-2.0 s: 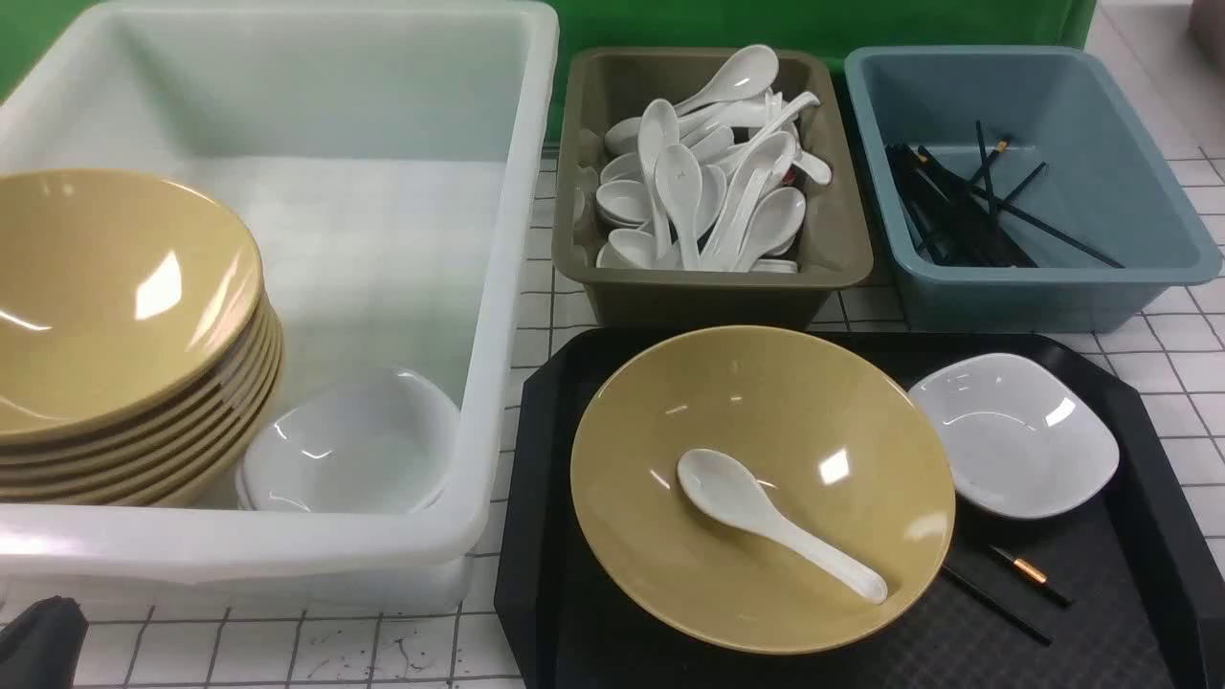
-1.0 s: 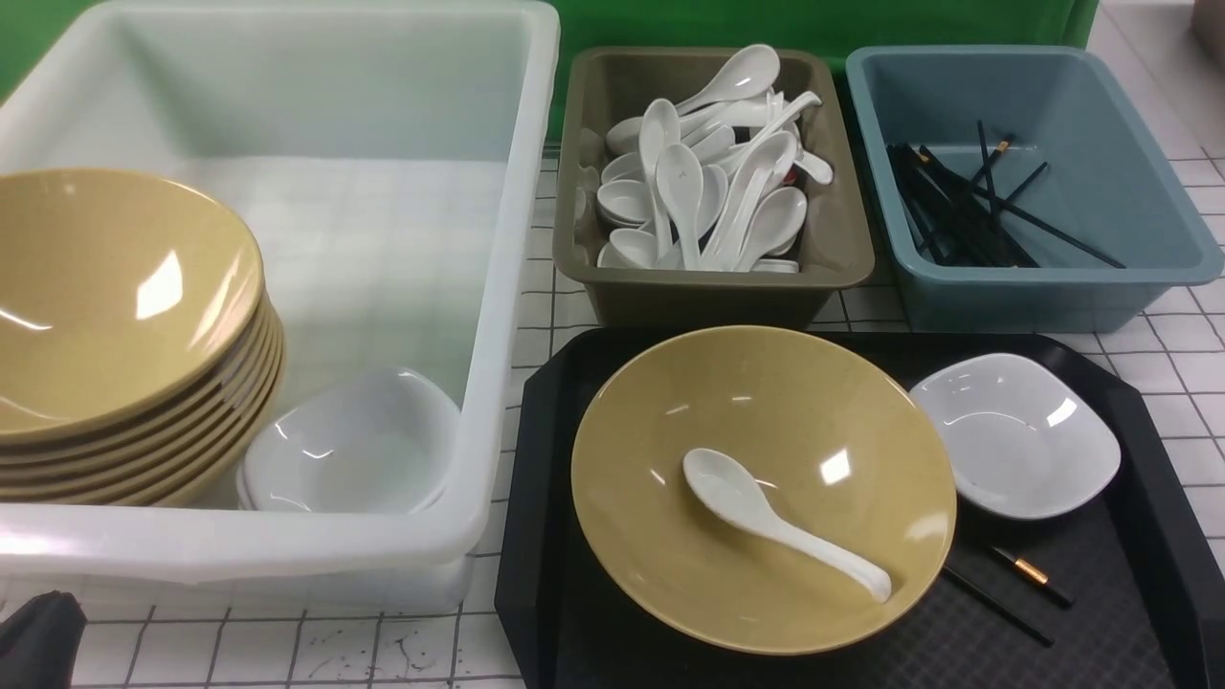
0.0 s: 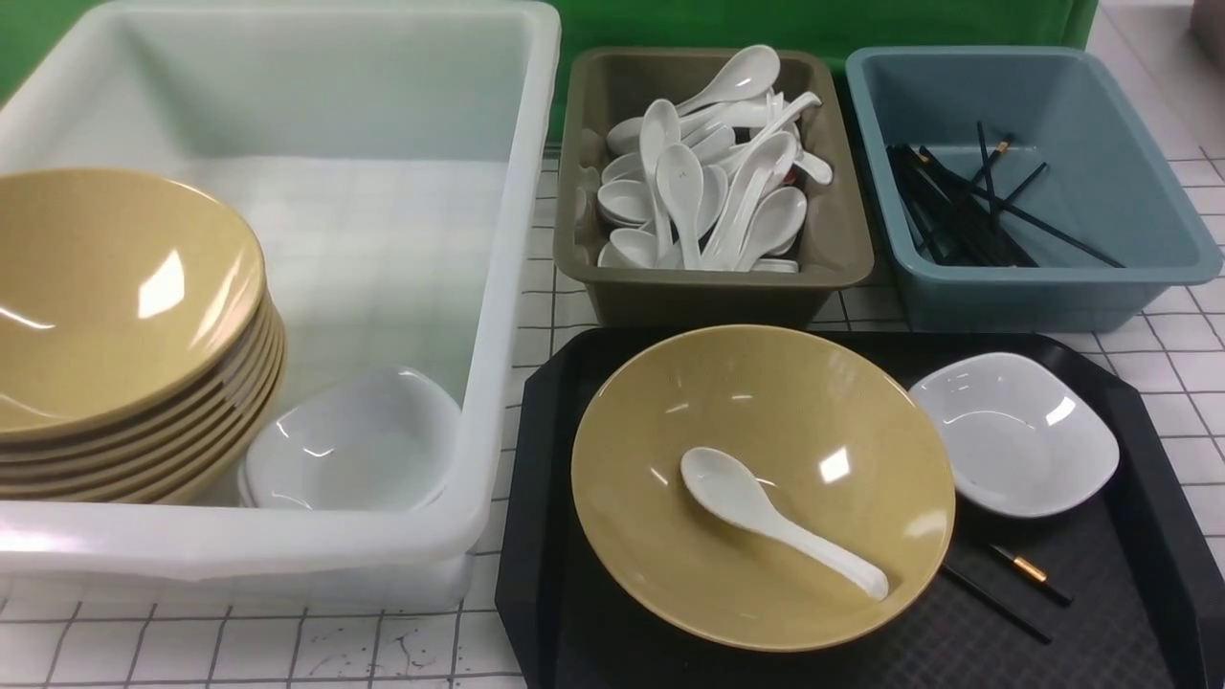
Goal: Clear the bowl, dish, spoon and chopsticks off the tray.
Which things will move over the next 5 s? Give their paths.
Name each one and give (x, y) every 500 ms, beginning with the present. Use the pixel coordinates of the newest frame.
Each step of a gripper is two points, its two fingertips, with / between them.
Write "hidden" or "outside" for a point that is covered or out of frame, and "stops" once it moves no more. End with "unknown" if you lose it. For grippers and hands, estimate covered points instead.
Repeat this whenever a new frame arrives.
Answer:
white soup spoon: (775, 521) (775, 521) (774, 518) (770, 506) (771, 456) (739, 328) (701, 191) (714, 214) stops
large tan bowl: (762, 488) (762, 488) (761, 486) (750, 478) (750, 478) (750, 478) (750, 478) (750, 478) (748, 459) (742, 411) (341, 246)
robot's left gripper: outside (414, 287)/(415, 287) (701, 409)/(735, 431) (680, 470)/(725, 496) (733, 449)/(734, 450) (769, 77)/(770, 78) (680, 35)/(708, 58) (645, 214)/(702, 243) (611, 388)/(660, 424) (674, 351)/(677, 353) (126, 4)/(129, 4)
robot's right gripper: outside outside (1201, 603)/(1207, 601) (1168, 606)/(1173, 603) (1166, 605)/(1173, 602) (1166, 606)/(1173, 602) (1166, 600)/(1175, 596) (1153, 615)/(1163, 610) stops

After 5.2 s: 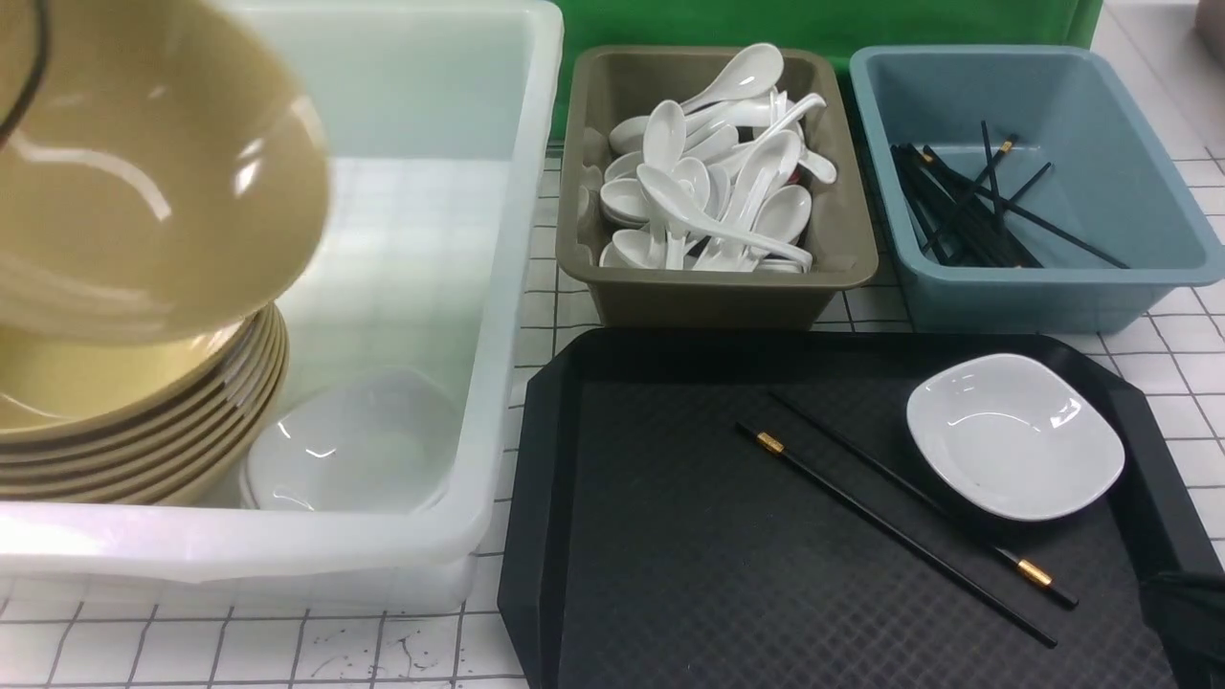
large tan bowl: (122, 163) (80, 283) stops
small white dish: (1014, 434) (1014, 434) (1014, 434) (991, 449) (952, 474) (936, 484) (820, 350) (437, 339) (340, 388) (344, 410) (344, 417)
black chopstick with gold band: (921, 498) (921, 498) (921, 498) (904, 512) (876, 536) (859, 547) stops
black chopstick with gold band: (894, 534) (894, 534) (894, 534) (882, 543) (862, 557) (826, 573) (810, 581) stops
robot's left gripper: outside outside outside outside outside outside outside outside outside outside (261, 369)/(261, 369)
robot's right gripper: (1151, 607)/(1164, 600) (1148, 602)/(1165, 594) (1067, 475)/(1143, 457) (1004, 433)/(1070, 419) (887, 491)/(944, 478) (968, 445)/(1029, 430) (957, 410)/(965, 407) (402, 231)/(410, 222) (385, 383)/(413, 340) (725, 184)/(777, 129) (933, 370)/(972, 338)

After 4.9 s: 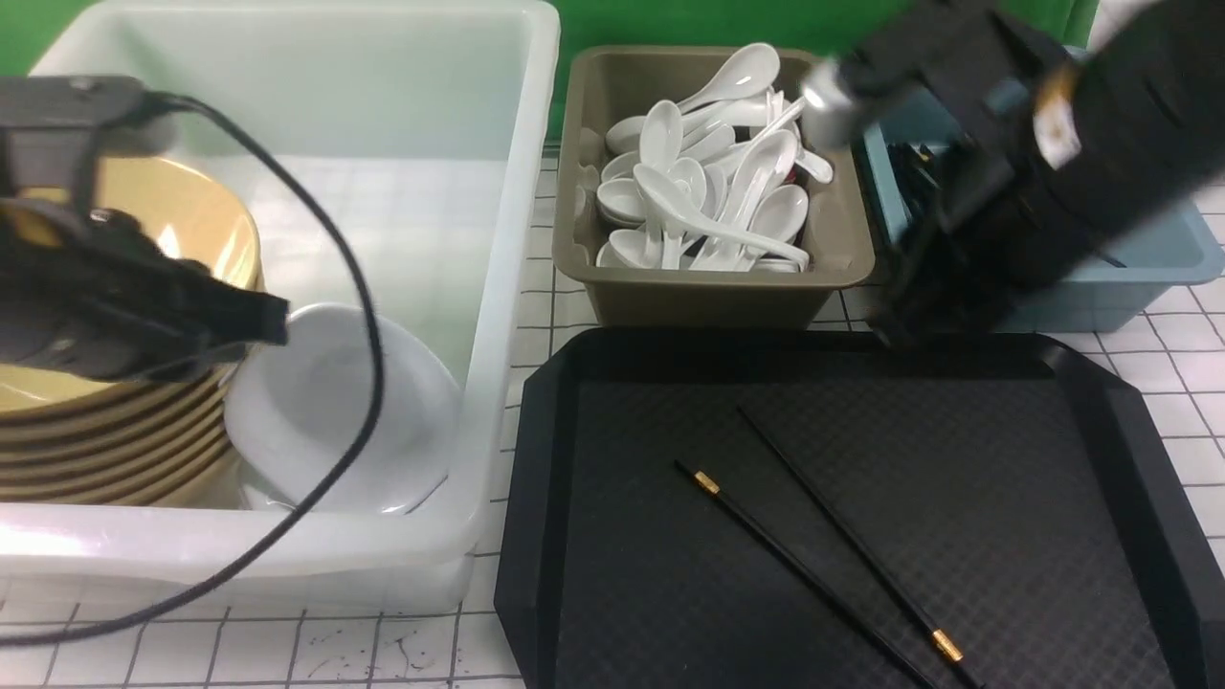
large tan bowl: (80, 283) (38, 262) (49, 268) (57, 273) stops
small white dish: (344, 410) (344, 448) stops
black chopstick with gold band: (859, 547) (859, 547) (859, 547) (861, 530) (899, 390) (1032, 103) hidden (997, 199) stops
black chopstick with gold band: (810, 582) (810, 582) (810, 582) (810, 582) (810, 582) (810, 582) (810, 582) (807, 585) (804, 582) (982, 103) (967, 197)
robot's left gripper: (231, 341)/(232, 341) (195, 280)/(196, 279) (139, 290)/(140, 290) (35, 425)/(36, 425) (49, 470)/(50, 471) (67, 464)/(69, 464) stops
robot's right gripper: (898, 312)/(936, 280) (980, 458)/(1018, 425) (884, 536)/(917, 508) (874, 595)/(894, 576) (925, 412)/(935, 402) (1013, 134)/(1027, 131) (927, 264)/(968, 250) (774, 590)/(804, 557) (781, 555)/(787, 547) (949, 13)/(959, 10) (945, 110)/(983, 105)

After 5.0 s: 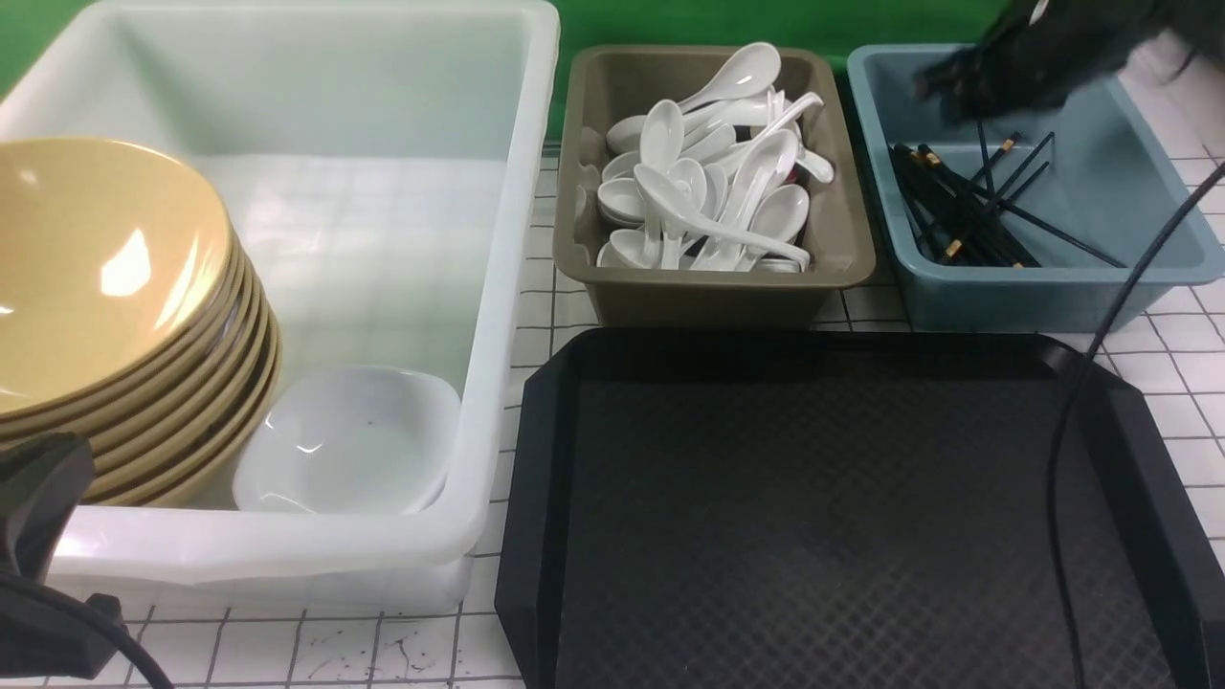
robot's left gripper: (70, 458)/(71, 458) (70, 458)/(71, 459) (70, 458)/(71, 459) (70, 458)/(71, 459) (71, 461)/(73, 461) (71, 461)/(73, 461) (25, 482)/(27, 482) (42, 621)/(44, 620) (90, 624)/(92, 623) stops
robot's right gripper: (945, 110)/(983, 105) outside (1195, 479)/(1201, 475) outside outside stops

